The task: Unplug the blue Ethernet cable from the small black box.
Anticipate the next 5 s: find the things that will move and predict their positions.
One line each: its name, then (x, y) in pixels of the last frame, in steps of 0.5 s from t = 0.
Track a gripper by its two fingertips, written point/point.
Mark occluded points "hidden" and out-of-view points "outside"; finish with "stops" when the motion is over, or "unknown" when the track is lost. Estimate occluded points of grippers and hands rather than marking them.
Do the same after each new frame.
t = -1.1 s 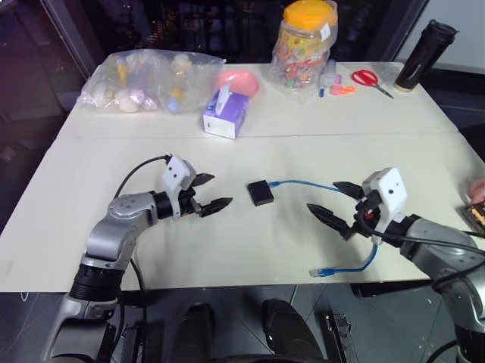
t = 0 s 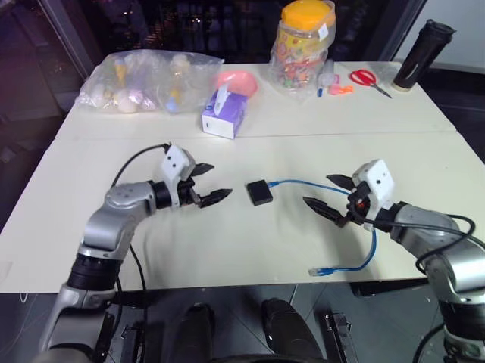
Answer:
small black box: (259, 193) (250, 188) (239, 181) (264, 113) (268, 111) (262, 119) (260, 122) (264, 126) (270, 134) stops
blue Ethernet cable: (337, 225) (330, 223) (322, 221) (337, 165) (339, 160) (333, 163) (331, 161) (339, 161) (347, 168) (354, 171) (350, 168)
left gripper: (214, 166)/(233, 190) (206, 172)/(222, 198) (196, 183)/(212, 209) (218, 126)/(227, 136) (250, 116)/(259, 123) (262, 114)/(267, 119) (262, 116)/(266, 120) (266, 122)/(271, 124) (273, 131)/(278, 132) stops
right gripper: (302, 197)/(325, 176) (280, 190)/(294, 176) (261, 184)/(263, 180) (293, 107)/(293, 101) (299, 103)/(299, 96) (289, 116)/(294, 101) (286, 126)/(298, 111) (288, 129)/(303, 127) (284, 125)/(298, 125) (284, 119)/(291, 122) (279, 122)/(287, 123)

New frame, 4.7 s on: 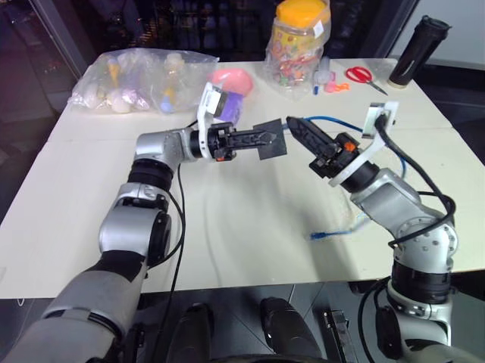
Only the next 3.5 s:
small black box: (271, 139) (271, 134) (270, 129) (270, 130) (254, 130) (256, 141) (266, 153) (270, 165)
blue Ethernet cable: (358, 172) (344, 166) (342, 163) (351, 164) (374, 177) (380, 201) (372, 212) (369, 215)
left gripper: (273, 135)/(277, 137) (273, 130)/(277, 132) (272, 126)/(276, 126) (273, 126)/(277, 127) (256, 126)/(261, 128) (258, 137)/(262, 143) (270, 149)/(274, 159) (275, 160)/(282, 175)
right gripper: (286, 117)/(289, 121) (274, 125)/(285, 125) (276, 113)/(285, 113) (281, 109)/(286, 111) (322, 106)/(324, 110) (340, 136)/(342, 136) (324, 157)/(335, 156) (314, 163)/(336, 164)

